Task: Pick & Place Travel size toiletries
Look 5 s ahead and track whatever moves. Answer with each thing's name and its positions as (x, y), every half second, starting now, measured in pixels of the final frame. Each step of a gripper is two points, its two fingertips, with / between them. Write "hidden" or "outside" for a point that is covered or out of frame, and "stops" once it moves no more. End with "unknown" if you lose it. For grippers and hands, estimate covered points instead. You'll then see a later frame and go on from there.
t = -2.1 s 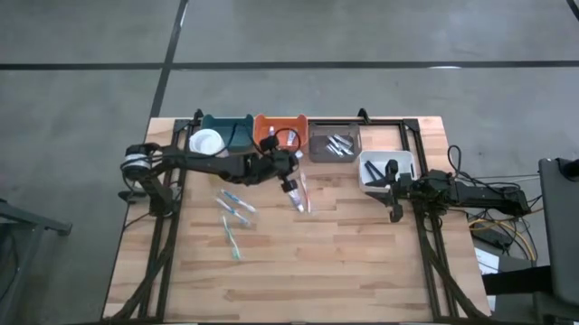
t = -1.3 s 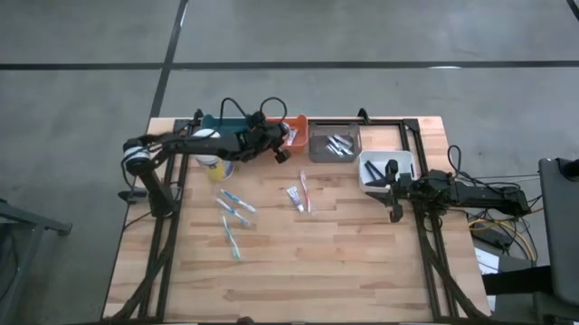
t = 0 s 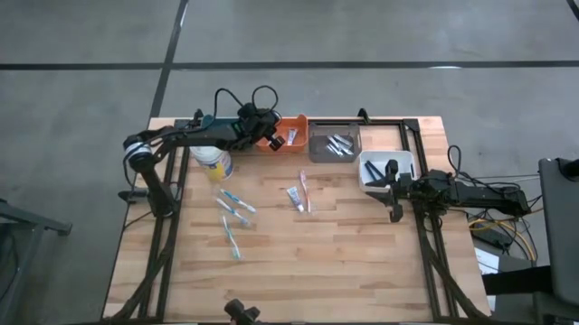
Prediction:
robot's left gripper: (270, 119)/(272, 121) (271, 120)/(273, 123) (269, 119)/(275, 126) (289, 138)/(293, 148) (305, 179)/(304, 191) (305, 183)/(304, 195) (300, 194)/(298, 205) (303, 199)/(300, 210) (302, 201)/(299, 211) (302, 199)/(299, 209) (298, 192)/(298, 202)

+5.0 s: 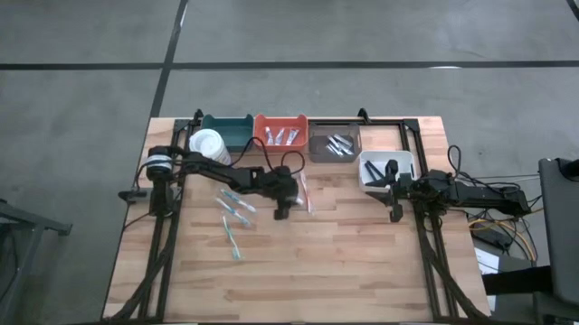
small toothpaste tube: (293, 195) (291, 188) (295, 185) (299, 181) (304, 176) (304, 165) (298, 146) (287, 125) (280, 118) (280, 121) hidden
robot's left gripper: (298, 192)/(298, 202) (295, 185)/(297, 194) (296, 182)/(298, 188) (302, 179)/(303, 185) (310, 173)/(312, 179) (310, 160)/(312, 166) (302, 140)/(305, 145) (287, 116)/(292, 120) (278, 107)/(283, 110) (278, 113)/(283, 116) (274, 121)/(279, 124)

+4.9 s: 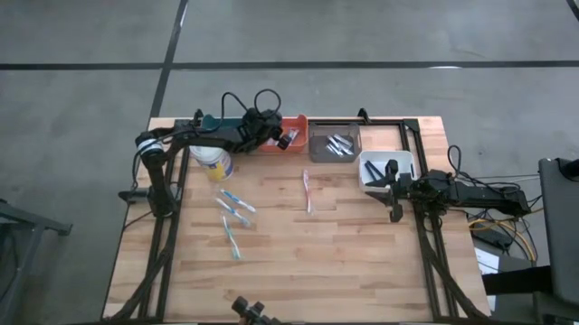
white and yellow wipes canister: (212, 155) (212, 155) (212, 155) (212, 155) (212, 155) (212, 155) (212, 155) (219, 154) (251, 151) (258, 153) (275, 153)
robot's left gripper: (275, 120)/(280, 123) (274, 121)/(279, 124) (279, 119)/(286, 124) (281, 126)/(287, 133) (225, 112)/(234, 117) (205, 115)/(209, 116) (176, 118)/(177, 119) (196, 141)/(196, 141) (225, 154)/(225, 154) (242, 159)/(242, 159) (259, 159)/(259, 159)

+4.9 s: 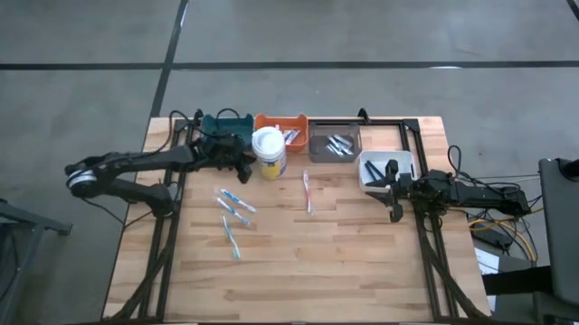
white and yellow wipes canister: (270, 153) (295, 153) (303, 153) stops
pink wrapped toothbrush: (308, 192) (308, 192) (308, 191) (308, 191) (308, 191) (308, 191) (309, 192) (309, 192) (315, 193) (319, 186) (315, 165)
robot's left gripper: (254, 158)/(254, 158) (280, 162)/(280, 162) (296, 174)/(296, 175) (301, 187)/(303, 193) (311, 195)/(315, 204) (303, 188)/(308, 196) (302, 195)/(307, 202) (302, 197)/(304, 201) (305, 197)/(306, 198) (307, 190)/(308, 192) (302, 169)/(303, 171)

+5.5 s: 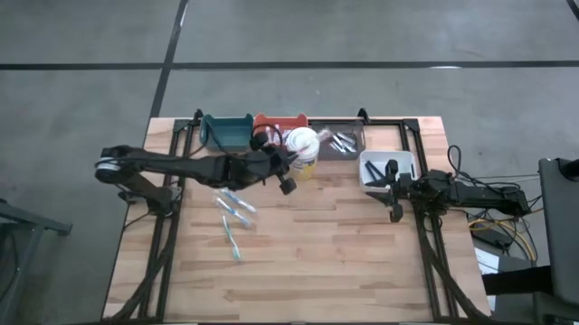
pink wrapped toothbrush: (310, 144) (297, 132) (272, 118) (252, 111) (240, 110) (228, 110) (228, 113) (229, 116) (227, 120) (226, 124) (225, 125)
robot's left gripper: (293, 150)/(294, 152) (283, 134)/(284, 136) (269, 127)/(270, 128) (240, 124)/(241, 125) (229, 119)/(231, 120) (223, 122)/(225, 122) (221, 124)/(223, 125) (222, 126)/(223, 127) (219, 126)/(224, 128) (221, 121)/(226, 123) (237, 129)/(242, 132)

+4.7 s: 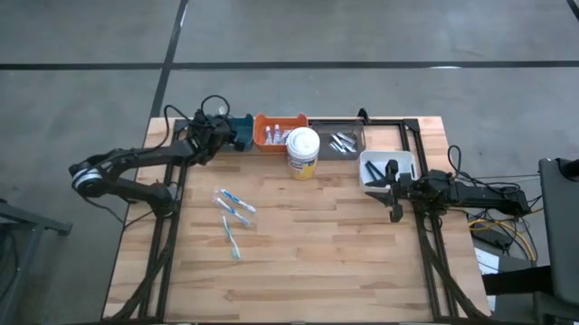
robot's left gripper: (227, 121)/(232, 124) (244, 137)/(248, 141) (256, 172)/(258, 178) (250, 189)/(251, 195) (241, 200)/(241, 206) (240, 202)/(241, 208) (244, 199)/(244, 205) (246, 195)/(246, 201) (247, 197)/(247, 203) (251, 199)/(252, 204) (253, 201)/(253, 201)

